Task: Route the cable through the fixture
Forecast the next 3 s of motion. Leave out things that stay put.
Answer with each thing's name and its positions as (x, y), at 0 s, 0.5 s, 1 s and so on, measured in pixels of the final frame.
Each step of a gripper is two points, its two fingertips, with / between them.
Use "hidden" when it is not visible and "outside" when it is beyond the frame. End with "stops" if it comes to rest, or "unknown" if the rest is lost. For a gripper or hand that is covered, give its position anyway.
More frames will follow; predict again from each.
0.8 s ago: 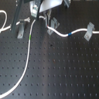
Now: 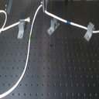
white cable with colored bands: (39, 44) (40, 44) (42, 45) (41, 45) (41, 47) stops
robot gripper: (44, 12)/(46, 11) (47, 13)/(49, 12) (51, 13)/(52, 12) (50, 14)/(52, 13) (50, 20)/(52, 19) (50, 19)/(52, 18) (51, 18)/(52, 17)

